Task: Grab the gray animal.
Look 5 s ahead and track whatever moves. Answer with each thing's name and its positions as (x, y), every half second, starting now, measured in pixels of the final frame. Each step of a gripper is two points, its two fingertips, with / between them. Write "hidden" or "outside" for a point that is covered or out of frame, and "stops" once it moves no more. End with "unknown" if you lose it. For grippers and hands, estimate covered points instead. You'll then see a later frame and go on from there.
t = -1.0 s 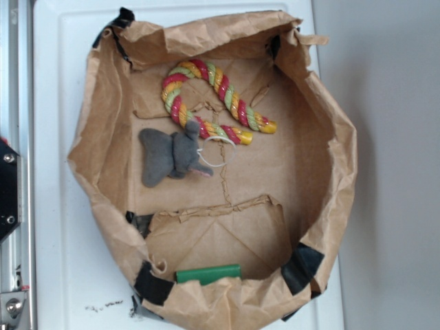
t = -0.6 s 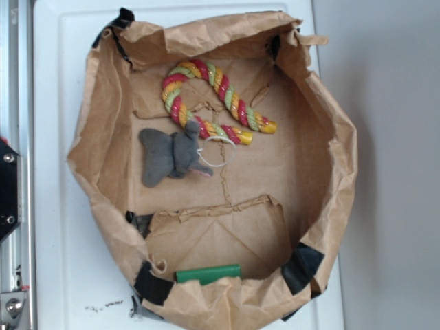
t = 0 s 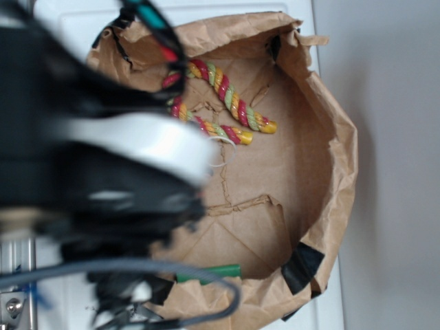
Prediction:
gray plush animal: hidden (172, 155) (172, 155) (176, 153) (179, 152) (174, 151) (151, 151) (148, 149) (148, 149) (144, 153) (143, 152)
multicolored twisted rope toy: (212, 105) (212, 105) (212, 105) (212, 105) (212, 104) (207, 101) (191, 98) (190, 99) stops
black robot gripper: (134, 251)/(134, 189) (175, 181)/(173, 126) (175, 171)/(173, 118) (191, 171)/(188, 124) (202, 169)/(197, 130) (196, 163)/(191, 136) (174, 155)/(171, 125) (168, 144)/(167, 101) (167, 141)/(165, 93) (163, 171)/(162, 123) (167, 169)/(163, 134)

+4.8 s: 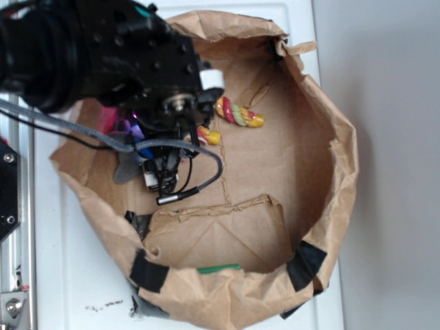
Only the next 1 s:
black robot gripper: (164, 175)/(161, 129) (170, 162)/(165, 138) (172, 155)/(168, 133)

